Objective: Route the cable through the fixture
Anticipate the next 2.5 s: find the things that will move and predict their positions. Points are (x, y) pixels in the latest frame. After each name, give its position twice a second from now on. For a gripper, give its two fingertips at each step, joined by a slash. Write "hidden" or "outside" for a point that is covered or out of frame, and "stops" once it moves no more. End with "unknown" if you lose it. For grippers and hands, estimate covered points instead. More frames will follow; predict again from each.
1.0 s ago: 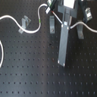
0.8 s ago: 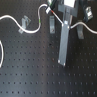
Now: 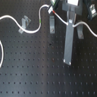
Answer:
robot gripper: (71, 26)/(71, 24) (73, 23)/(73, 21) (74, 23)/(74, 20) (73, 23)/(73, 20) (72, 23)/(72, 21) (72, 27)/(72, 25)

